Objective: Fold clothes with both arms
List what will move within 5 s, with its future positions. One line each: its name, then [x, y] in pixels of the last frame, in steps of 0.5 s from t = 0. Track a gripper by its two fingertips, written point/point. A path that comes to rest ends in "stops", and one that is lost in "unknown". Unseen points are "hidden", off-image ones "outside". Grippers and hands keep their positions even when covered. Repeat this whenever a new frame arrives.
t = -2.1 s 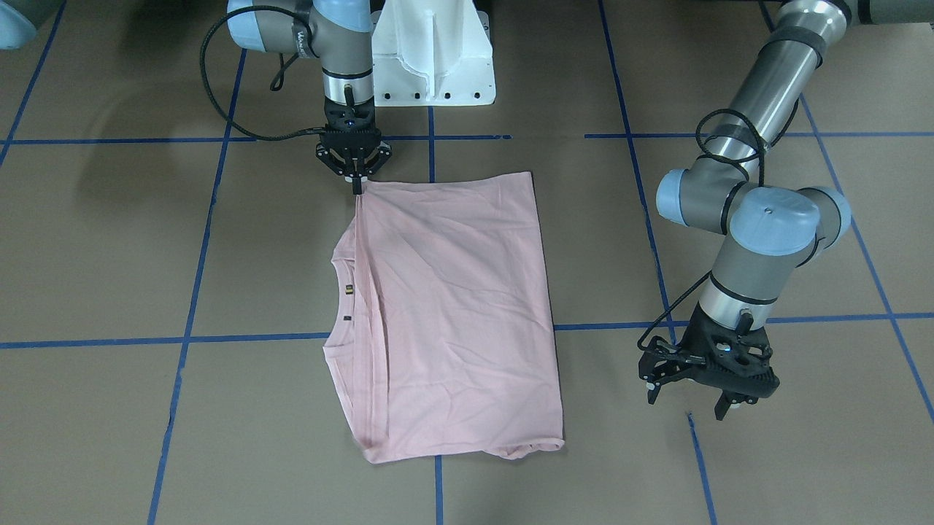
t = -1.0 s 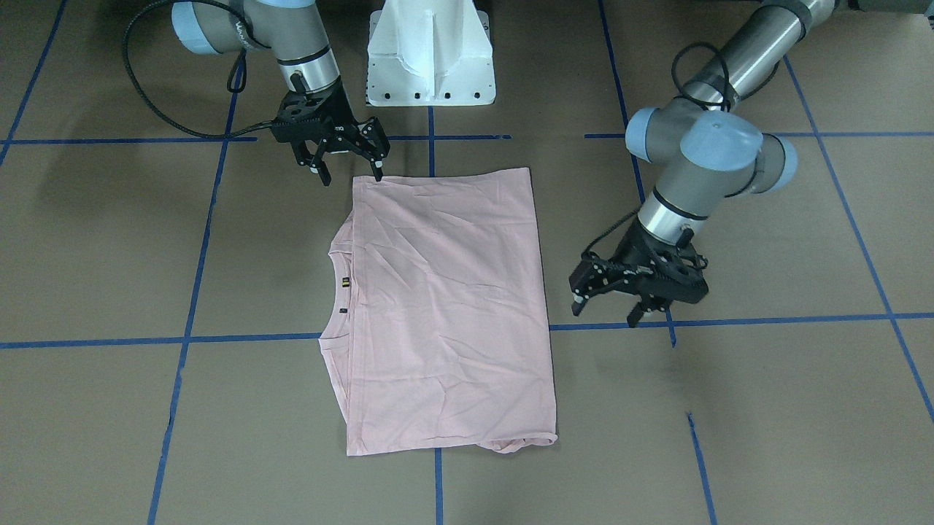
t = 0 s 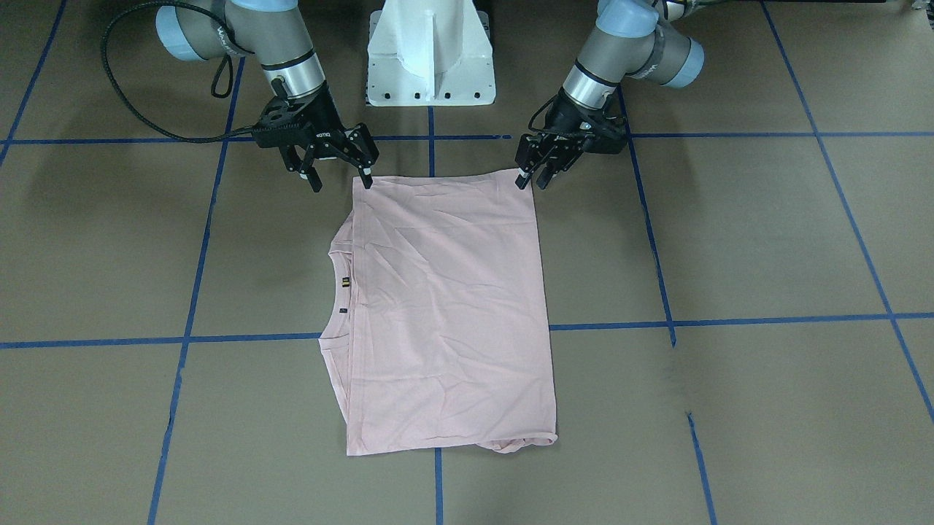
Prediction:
robot's left gripper: [539, 188]/[519, 188] [534, 182]/[515, 182] [529, 178]/[513, 178] [520, 177]/[519, 177] stops
robot's right gripper: [368, 187]/[322, 191] [368, 188]/[321, 191] [368, 187]/[322, 191] [369, 189]/[323, 191] [381, 198]/[344, 189] [397, 203]/[361, 189] [398, 202]/[365, 187] [398, 200]/[366, 185] [394, 202]/[370, 190] [394, 200]/[373, 189] [387, 196]/[382, 193]

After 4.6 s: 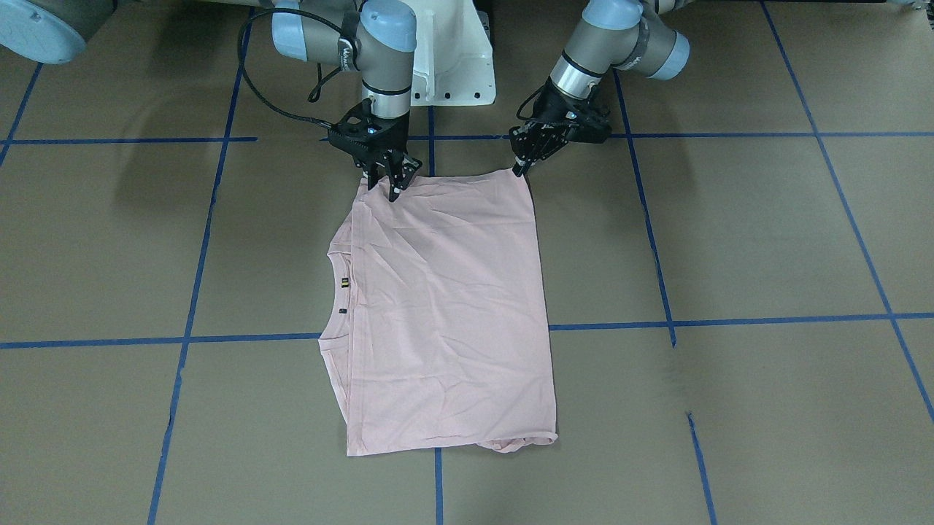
pink T-shirt: [445, 314] [445, 308] [445, 299] [436, 229] [432, 205] [435, 235] [435, 240] [435, 245] stops
robot's left gripper: [517, 176]/[516, 176] [516, 175]/[515, 175] [509, 147]/[508, 147] [508, 51]/[507, 50] [494, 85]/[493, 85] [509, 159]/[508, 159] [530, 246]/[529, 246] [533, 275]/[532, 276] [555, 271]/[523, 270] [573, 265]/[521, 260] [573, 263]/[521, 258]
robot's right gripper: [394, 199]/[374, 189] [386, 195]/[383, 194] [381, 178]/[378, 177] [353, 94]/[350, 93] [362, 134]/[360, 133] [369, 220]/[366, 219] [377, 262]/[375, 261] [378, 270]/[375, 268] [397, 273]/[367, 264] [430, 245]/[380, 238] [408, 270]/[358, 264]

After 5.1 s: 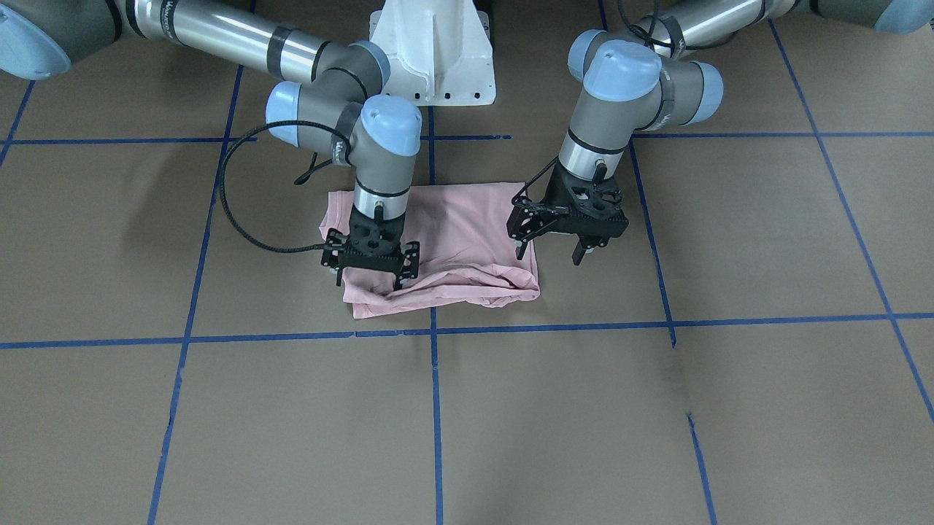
robot's left gripper: [573, 263]/[521, 257] [571, 262]/[519, 258] [545, 269]/[497, 270] [583, 298]/[534, 299] [677, 340]/[620, 335] [672, 333]/[614, 323] [753, 320]/[689, 302] outside/[881, 256] outside/[933, 215] outside outside
robot's right gripper: [394, 289]/[343, 283] [313, 371]/[254, 366] [321, 377]/[259, 376] [319, 376]/[257, 374] [310, 373]/[249, 372] [262, 367]/[199, 370] [109, 374]/[36, 384] outside outside outside outside

